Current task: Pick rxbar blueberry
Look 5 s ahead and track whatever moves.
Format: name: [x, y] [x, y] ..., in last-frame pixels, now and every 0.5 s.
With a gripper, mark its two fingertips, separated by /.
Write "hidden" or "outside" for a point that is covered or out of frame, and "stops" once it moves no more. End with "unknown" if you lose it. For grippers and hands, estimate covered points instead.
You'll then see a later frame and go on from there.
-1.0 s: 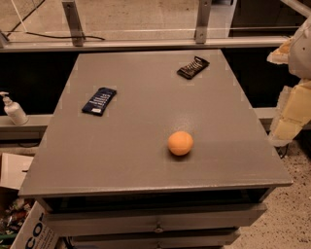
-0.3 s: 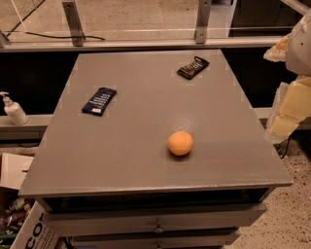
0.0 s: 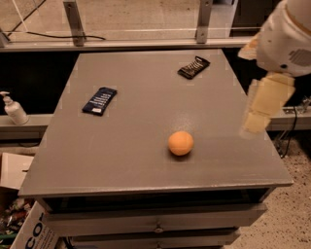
robot gripper: [247, 135]/[241, 54] [207, 123]/[197, 50] [178, 112]/[164, 48] [169, 109]/[153, 49] [157, 106]/[140, 52] [145, 103]/[125, 55] [134, 104]/[114, 60] [124, 107]/[104, 66] [114, 110]/[94, 71] [108, 111]/[94, 82] [104, 108]/[96, 93]

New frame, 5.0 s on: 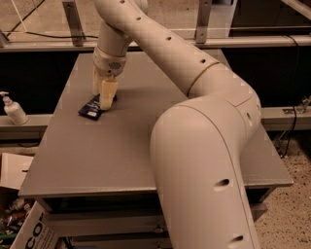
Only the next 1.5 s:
dark blue RXBAR blueberry bar: [97, 106] [102, 95] [106, 85] [109, 79]
robot gripper: [104, 108]/[96, 93] [108, 98]/[101, 84] [112, 88]/[106, 75] [115, 82]/[110, 69]

